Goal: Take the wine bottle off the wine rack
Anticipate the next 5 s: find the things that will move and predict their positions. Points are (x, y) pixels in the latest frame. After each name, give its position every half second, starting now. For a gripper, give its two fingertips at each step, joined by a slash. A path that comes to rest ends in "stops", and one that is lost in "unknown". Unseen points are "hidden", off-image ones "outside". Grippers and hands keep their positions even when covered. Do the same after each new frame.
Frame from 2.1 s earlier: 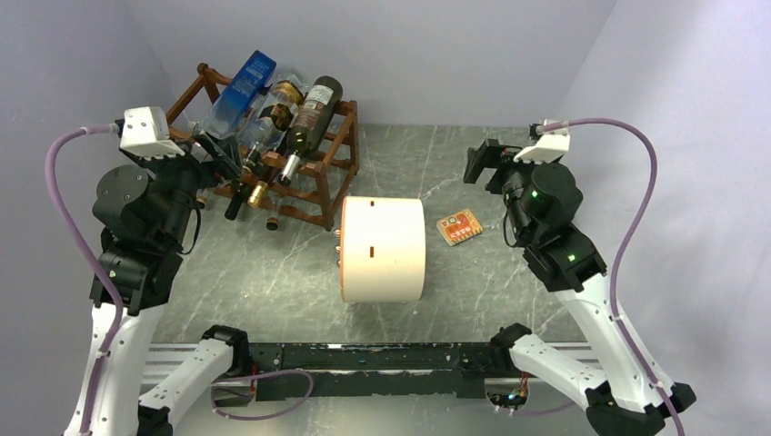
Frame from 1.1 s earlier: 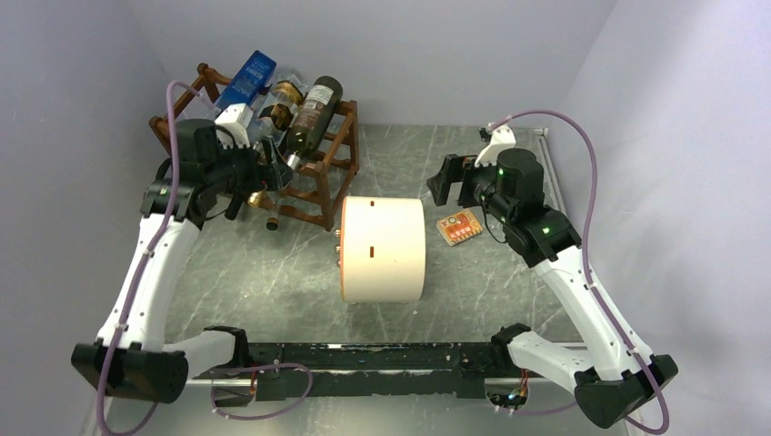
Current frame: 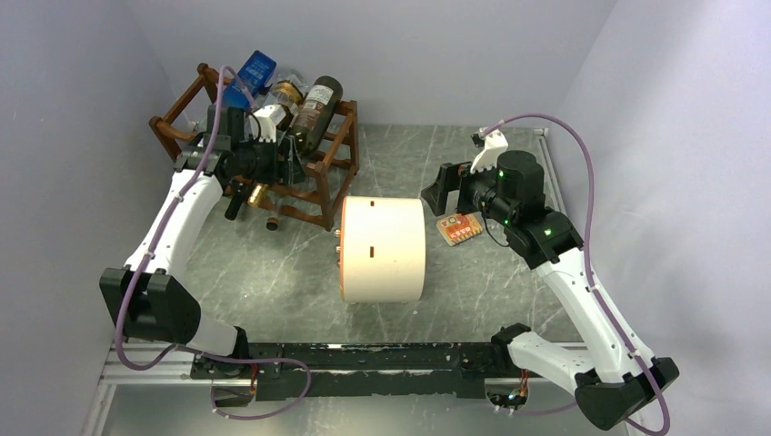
dark green wine bottle: (311, 122) (310, 123) (318, 125) (339, 137) (347, 143) (347, 143) (347, 143) (347, 143) (345, 143) (357, 154) (438, 136)
robot's left gripper: (287, 176)/(308, 178) (294, 175)/(302, 175) (292, 174)/(299, 173) (303, 166)/(307, 165) (304, 164)/(308, 161) (304, 164)/(308, 161) (304, 165)/(308, 161) (304, 165)/(308, 162) (302, 168)/(309, 163) (283, 164)/(301, 158) (261, 172)/(286, 167)
robot's right gripper: (423, 192)/(457, 184) (425, 191)/(459, 183) (424, 188)/(458, 181) (422, 189)/(455, 182) (403, 184)/(436, 177) (366, 174)/(390, 141) (332, 169)/(334, 127) (328, 165)/(324, 128) (327, 163)/(323, 132) (338, 173)/(335, 141) (412, 137)/(436, 113)

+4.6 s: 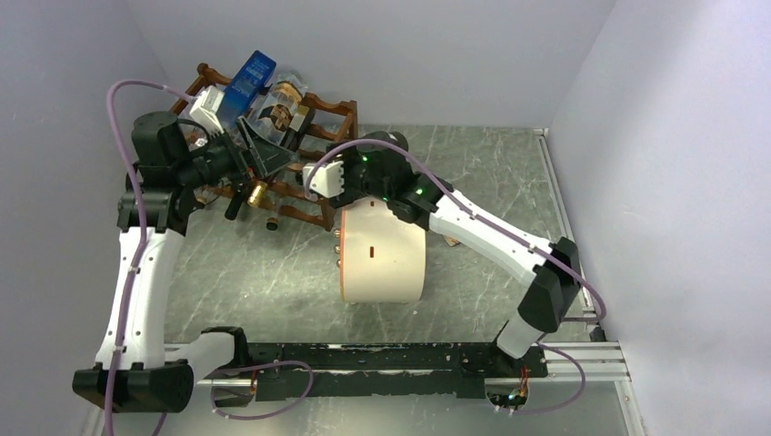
dark green wine bottle: (360, 157) (465, 131) (479, 140) (492, 149) (496, 156) stops
robot's left gripper: (275, 160)/(296, 155) (261, 179)/(286, 175) (265, 182)/(290, 177) (267, 181)/(292, 174) (268, 178)/(293, 173) (270, 180)/(295, 175) (261, 176)/(289, 173) (230, 145)/(264, 143) (247, 114)/(284, 118) (251, 117)/(288, 123) (258, 121)/(291, 127)
robot's right gripper: (344, 174)/(343, 142) (446, 125)/(475, 109) (475, 133)/(502, 133) (488, 130)/(514, 133) (489, 140)/(515, 143) (487, 142)/(517, 146) (500, 128)/(536, 134) (481, 139)/(515, 149) (431, 145)/(461, 144) (429, 154)/(459, 153) (429, 156)/(459, 154)

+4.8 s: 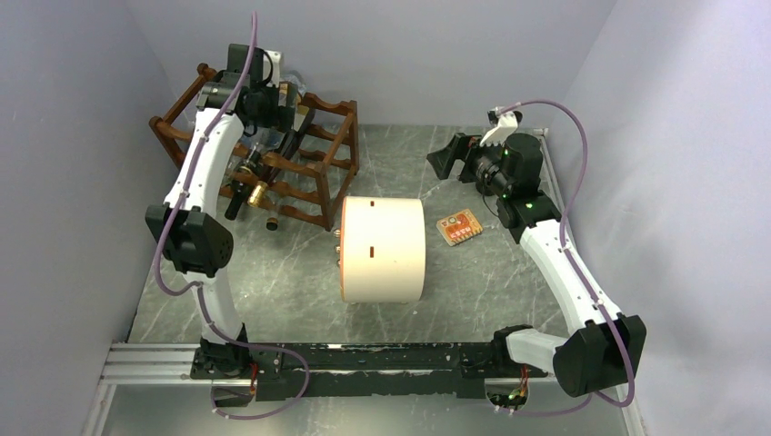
clear bottle with black and gold label: (273, 114) (275, 116) (273, 118) (275, 119) (275, 119) (269, 120) (270, 118) (274, 108) (284, 134) (286, 162) (286, 181)
robot's left gripper: (255, 118)/(291, 124) (258, 122)/(290, 128) (258, 124)/(292, 127) (263, 125)/(296, 126) (266, 124)/(291, 126) (263, 126)/(285, 122) (269, 130)/(282, 119) (270, 116)/(279, 105) (284, 149)/(300, 145) (275, 171)/(295, 170) (273, 189)/(293, 189)
robot's right gripper: (429, 155)/(459, 154) (428, 157)/(458, 155) (428, 157)/(457, 156) (426, 160)/(455, 158) (424, 160)/(454, 158) (421, 161)/(450, 160) (420, 162)/(450, 161) (405, 158)/(437, 150) (358, 176)/(382, 139) (308, 202)/(313, 153) (302, 210)/(296, 166)

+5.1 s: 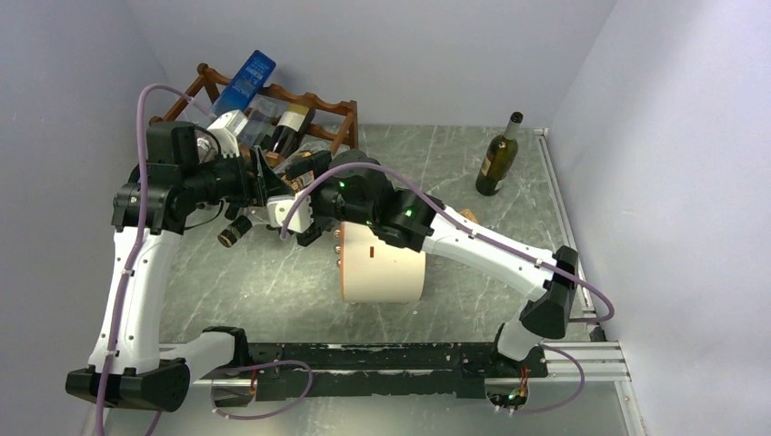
clear bottle with black and gold label: (286, 185) (284, 190) (283, 193) (297, 190) (357, 153) (434, 162) (508, 190) (535, 179) (537, 168) (532, 165) (529, 163)
robot's left gripper: (273, 190)/(293, 191) (273, 195)/(293, 196) (270, 197)/(291, 199) (247, 172)/(280, 177) (203, 160)/(245, 160) (217, 166)/(257, 166) (232, 168)/(269, 170) (231, 167)/(269, 168) (237, 158)/(274, 159) stops
robot's right gripper: (298, 206)/(291, 162) (287, 210)/(276, 173) (285, 206)/(275, 176) (294, 204)/(287, 174) (334, 152)/(343, 122) (422, 137)/(449, 118) (489, 197)/(515, 197) (529, 177)/(553, 183) (520, 165)/(544, 166) (518, 166)/(540, 165) (515, 168)/(537, 167)

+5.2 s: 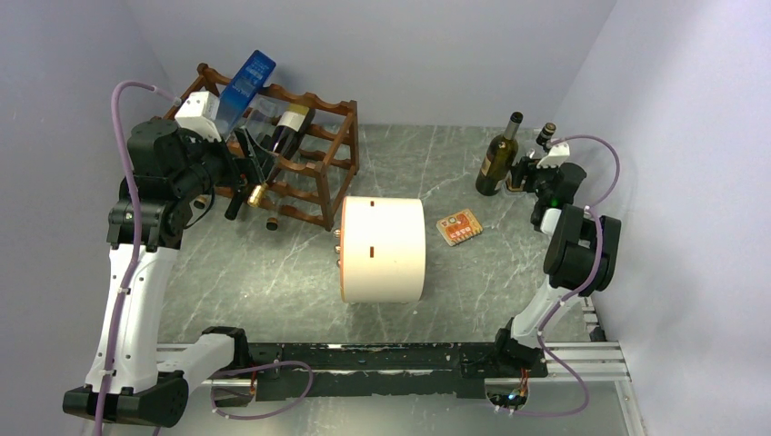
robot's left gripper: (240, 156)/(276, 157) (241, 158)/(277, 158) (244, 165)/(279, 165) (249, 172)/(282, 175) (248, 181)/(280, 185) (246, 183)/(278, 184) (243, 159)/(278, 154) (221, 153)/(259, 147) (191, 107)/(235, 106) (200, 98)/(241, 108) (212, 94)/(250, 110)
robot's right gripper: (513, 167)/(534, 166) (514, 166)/(536, 166) (521, 150)/(553, 151) (537, 148)/(574, 154) (554, 130)/(594, 142) (449, 113)/(484, 103) (344, 158)/(371, 138) (362, 154)/(394, 140) (372, 185)/(401, 169) (376, 209)/(403, 188) (374, 218)/(400, 198)

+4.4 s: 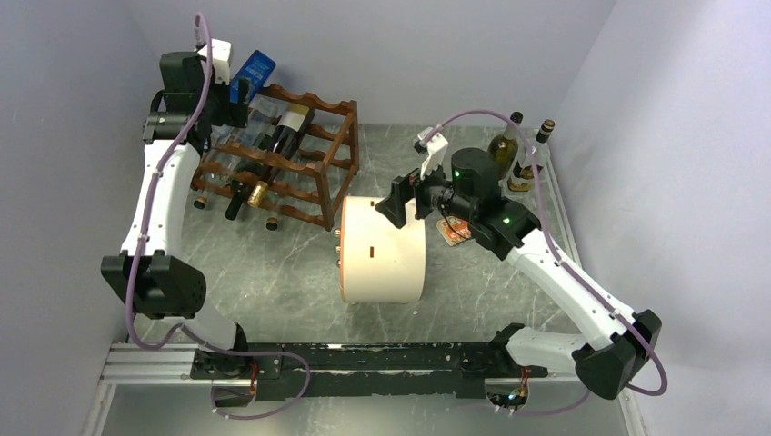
blue square bottle: (236, 99) (236, 99) (236, 98) (235, 98) (242, 103) (257, 111) (289, 144) (290, 165) (290, 184) (291, 198) (292, 201)
robot's left gripper: (200, 101)/(241, 110) (212, 94)/(250, 110) (217, 103)/(251, 119) (219, 105)/(244, 117) (225, 112)/(252, 120) (246, 127)/(271, 126) (281, 159)/(298, 156) (280, 179)/(296, 177) (279, 200)/(296, 199) (279, 211)/(297, 212) (279, 213)/(297, 214)
robot's right gripper: (377, 205)/(404, 185) (374, 217)/(400, 197) (374, 217)/(399, 197) (373, 216)/(399, 196) (374, 213)/(400, 194) (382, 196)/(413, 183) (388, 172)/(422, 154) (337, 174)/(366, 137) (308, 227)/(314, 177) (305, 220)/(294, 178) (296, 217)/(279, 183)

